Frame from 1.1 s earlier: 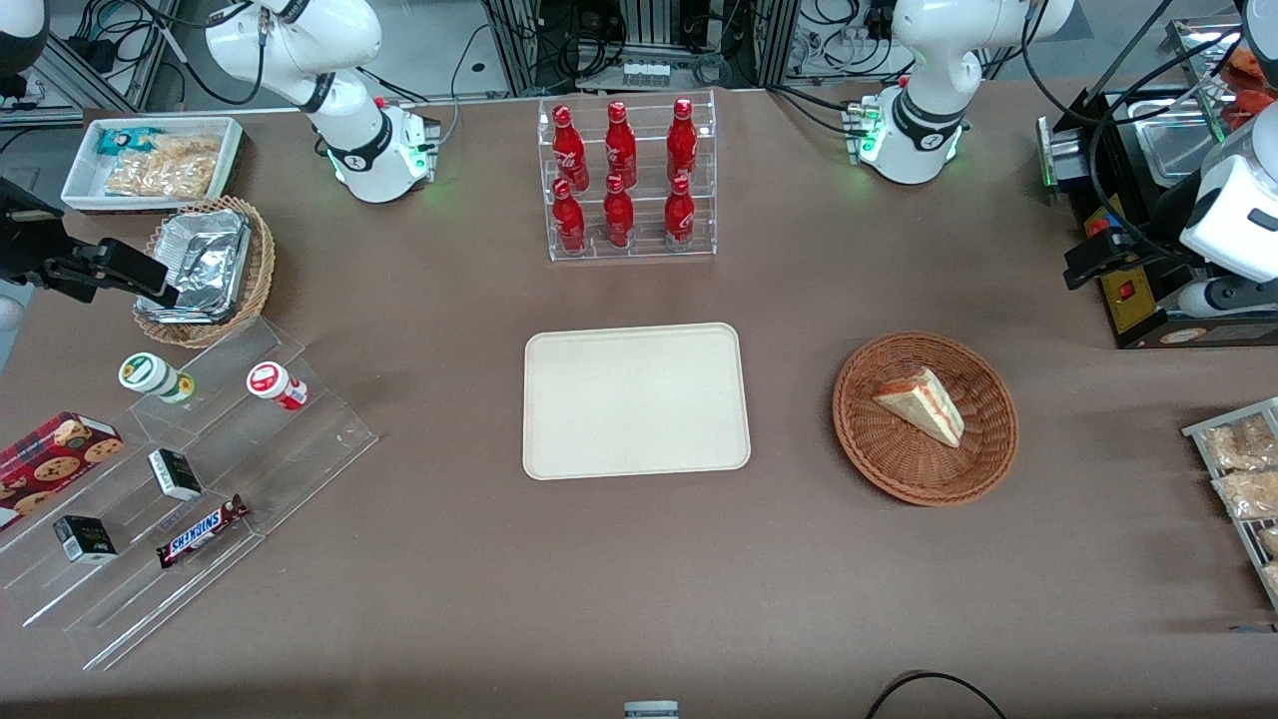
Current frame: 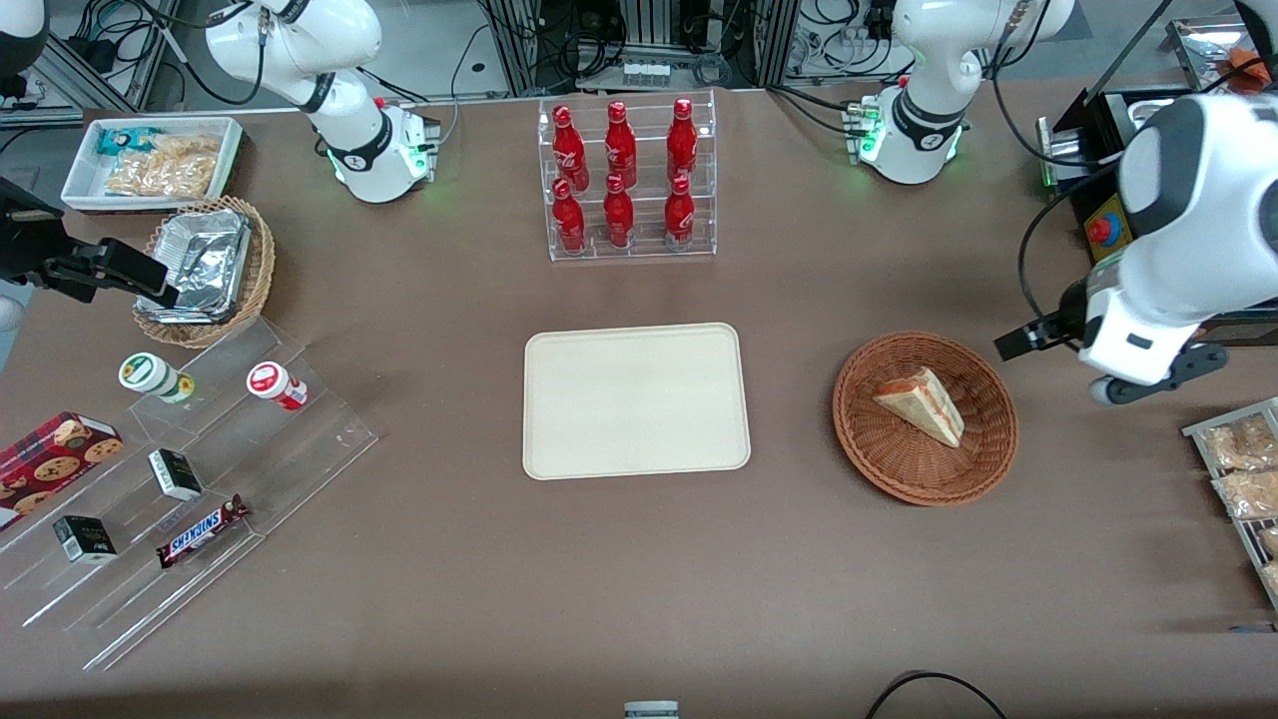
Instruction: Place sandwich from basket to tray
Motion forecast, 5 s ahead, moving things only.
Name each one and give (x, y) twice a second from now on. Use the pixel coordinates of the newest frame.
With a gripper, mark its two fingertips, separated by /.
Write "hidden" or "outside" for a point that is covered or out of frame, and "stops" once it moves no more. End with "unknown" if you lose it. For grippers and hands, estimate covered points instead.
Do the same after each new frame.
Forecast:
triangular sandwich: (921, 403) (921, 403) (921, 403) (921, 403) (921, 406) (922, 409) (921, 410) (869, 388) (756, 400) (684, 404) (645, 401)
gripper: (1002, 352)/(1064, 327) (947, 390)/(984, 345) (925, 405)/(950, 360) (901, 411)/(926, 368) (900, 416)/(924, 373) (903, 412)/(916, 389) (922, 398)/(930, 385) (854, 370)/(867, 357) (726, 364)/(741, 355) (646, 368)/(661, 364) (633, 370)/(650, 368)

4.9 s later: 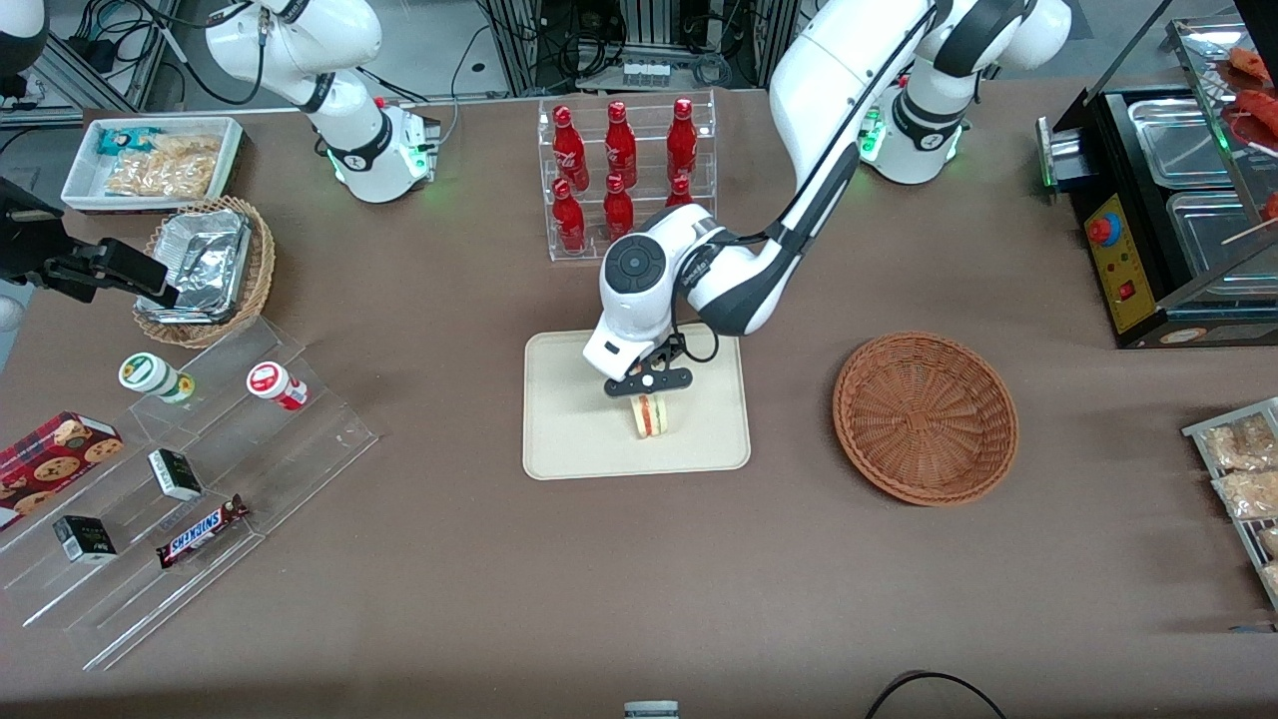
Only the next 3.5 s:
gripper: (633, 369)/(650, 367) (617, 371)/(646, 368) (626, 362)/(683, 352) (765, 329)/(829, 303) (914, 303)/(986, 279) (1019, 283)/(1097, 270) (1050, 283)/(1128, 270) (1057, 285)/(1138, 277)

